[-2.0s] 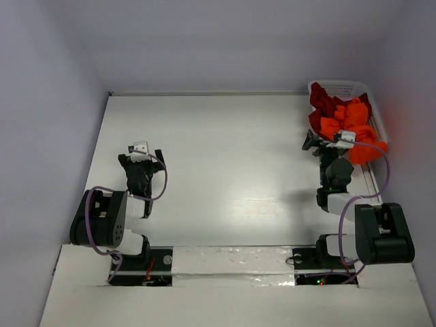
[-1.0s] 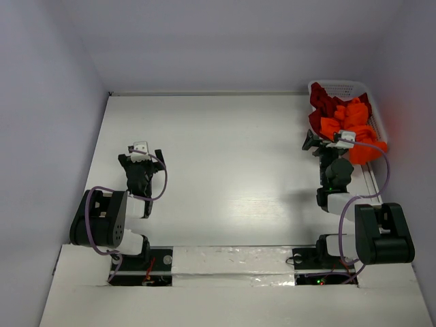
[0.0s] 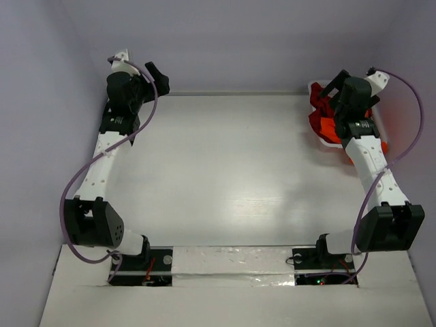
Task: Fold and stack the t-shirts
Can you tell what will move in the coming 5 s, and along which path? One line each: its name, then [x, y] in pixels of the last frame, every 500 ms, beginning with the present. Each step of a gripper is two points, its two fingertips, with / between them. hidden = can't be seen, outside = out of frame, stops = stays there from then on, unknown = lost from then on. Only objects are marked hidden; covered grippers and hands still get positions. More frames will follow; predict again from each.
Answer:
orange t-shirt: [354, 131] [354, 131] [354, 131] [354, 131] [353, 130] [337, 127] [279, 132] [202, 166] [198, 177] [200, 162] [217, 151]
robot's left gripper: [143, 85]/[167, 78] [139, 79]/[162, 68] [145, 100]/[167, 89] [145, 100]/[168, 89] [146, 100]/[168, 89] [148, 105]/[170, 94] [152, 121]/[173, 110] [149, 142]/[170, 132] [145, 141]/[167, 132] [145, 148]/[167, 140] [153, 160]/[173, 152]
robot's right gripper: [331, 87]/[351, 103] [320, 107]/[341, 119] [320, 117]/[330, 122] [317, 127]/[325, 131] [324, 129]/[324, 129] [312, 80]/[312, 80] [224, 77]/[224, 77] [188, 119]/[188, 119] [176, 134]/[176, 134] [199, 84]/[199, 84] [223, 72]/[223, 72]

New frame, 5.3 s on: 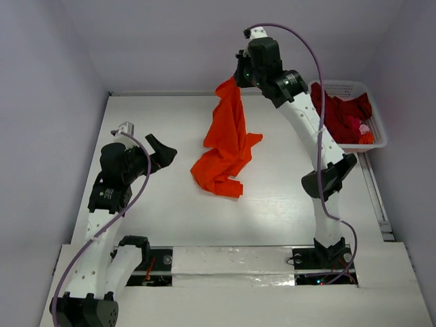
orange t-shirt: [225, 146] [236, 151] [236, 152] [237, 153] [237, 154] [237, 154] [237, 154] [237, 154] [238, 155] [240, 155] [243, 153]
robot's left gripper: [156, 158]/[176, 150] [158, 160]/[177, 152] [159, 159]/[178, 151] [158, 157]/[177, 149] [157, 158]/[177, 150] [157, 158]/[176, 150] [157, 158]/[176, 150] [157, 158]/[176, 150] [159, 163]/[178, 155] [166, 170]/[182, 161] [189, 179]/[203, 172]
robot's right gripper: [236, 74]/[236, 74] [247, 77]/[271, 79] [229, 132]/[249, 129] [227, 177]/[242, 175] [223, 176]/[237, 175] [227, 186]/[240, 185] [227, 187]/[236, 186] [232, 187]/[232, 187] [227, 108]/[227, 108] [234, 79]/[234, 79] [250, 68]/[250, 68]

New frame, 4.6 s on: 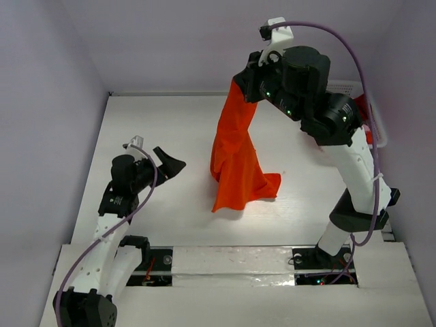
orange t-shirt: [240, 155] [244, 152] [248, 150] [252, 147] [252, 147] [252, 147] [252, 146] [252, 146] [253, 147] [252, 148] [247, 149]
robot's left gripper: [168, 172]/[185, 163] [194, 179]/[207, 172] [220, 187]/[233, 183] [199, 172]/[217, 169] [202, 184]/[221, 186] [217, 190]/[236, 197] [219, 187]/[237, 193] [218, 185]/[231, 188] [220, 188]/[229, 189] [223, 187]/[224, 187] [214, 171]/[215, 171]
robot's right gripper: [236, 74]/[236, 74] [250, 69]/[250, 69] [255, 74]/[255, 74] [255, 77]/[255, 77] [256, 76]/[256, 76] [255, 76]/[255, 76] [253, 79]/[253, 79] [257, 76]/[257, 76] [257, 78]/[257, 78] [257, 78]/[257, 78] [267, 78]/[267, 78]

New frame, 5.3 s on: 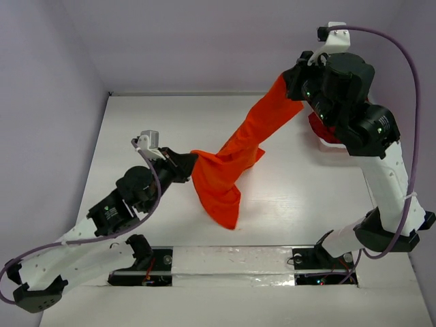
orange t-shirt: [238, 150] [221, 142] [211, 153] [212, 178] [226, 217] [203, 213] [218, 196] [224, 214] [210, 226] [231, 212] [224, 221]
robot's left gripper: [196, 154]/[197, 154] [156, 139]/[157, 139] [140, 141]/[141, 141] [125, 145]/[125, 145] [104, 161]/[104, 162] [110, 143]/[111, 143] [117, 151]/[117, 151] [90, 171]/[90, 172] [135, 146]/[135, 146] [168, 143]/[169, 142] [142, 148]/[143, 147]
robot's right gripper: [287, 70]/[287, 70] [309, 68]/[309, 68] [304, 94]/[304, 94] [351, 136]/[351, 136] [361, 192]/[361, 192] [317, 141]/[317, 141] [335, 158]/[335, 158] [364, 195]/[364, 195] [310, 151]/[310, 151] [260, 129]/[276, 129] [246, 131]/[266, 133]

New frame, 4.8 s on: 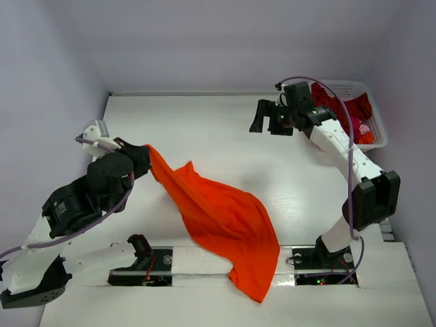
orange t-shirt: [225, 221] [221, 221] [221, 221] [222, 222] [224, 223] [233, 209] [234, 206] [234, 206] [235, 208] [232, 205] [232, 205]
robot's left gripper: [148, 147]/[149, 146] [148, 153]/[149, 152] [159, 158]/[160, 157] [164, 158]/[165, 158] [180, 161]/[181, 161] [170, 152]/[171, 152] [169, 140]/[170, 140] [167, 137]/[168, 136] [160, 134]/[161, 134] [154, 136]/[154, 135] [154, 136]/[155, 135]
robot's right gripper: [250, 130]/[269, 132] [220, 158]/[240, 155] [211, 188]/[211, 188] [201, 201]/[201, 201] [200, 197]/[200, 197] [225, 179]/[225, 179] [243, 177]/[243, 177] [248, 185]/[248, 185] [253, 198]/[253, 198] [248, 187]/[255, 189] [241, 140]/[249, 142]

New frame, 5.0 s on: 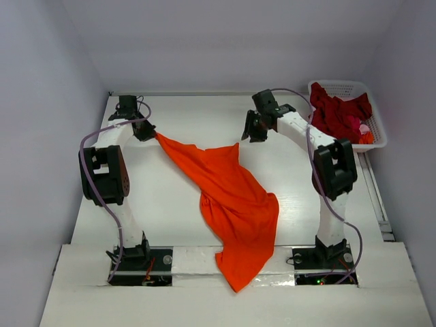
orange t-shirt: [232, 205] [232, 205] [232, 205] [232, 205] [232, 205] [232, 205] [232, 202] [233, 192] [235, 182] [234, 164] [234, 149]
robot's left gripper: [154, 136]/[155, 135] [155, 136]/[156, 136] [156, 136]/[156, 135] [156, 136]/[156, 135] [156, 136]/[157, 135] [156, 136]/[157, 135] [156, 136]/[157, 136] [155, 131]/[156, 130] [155, 128]/[156, 128] [154, 108]/[155, 107] [153, 102]/[154, 101]
robot's right gripper: [241, 140]/[249, 142] [234, 137]/[242, 139] [234, 144]/[242, 145] [234, 144]/[241, 146] [236, 145]/[239, 146] [236, 146]/[236, 146] [242, 142]/[242, 142] [264, 128]/[264, 128] [270, 117]/[270, 117] [276, 89]/[276, 89] [272, 112]/[272, 112]

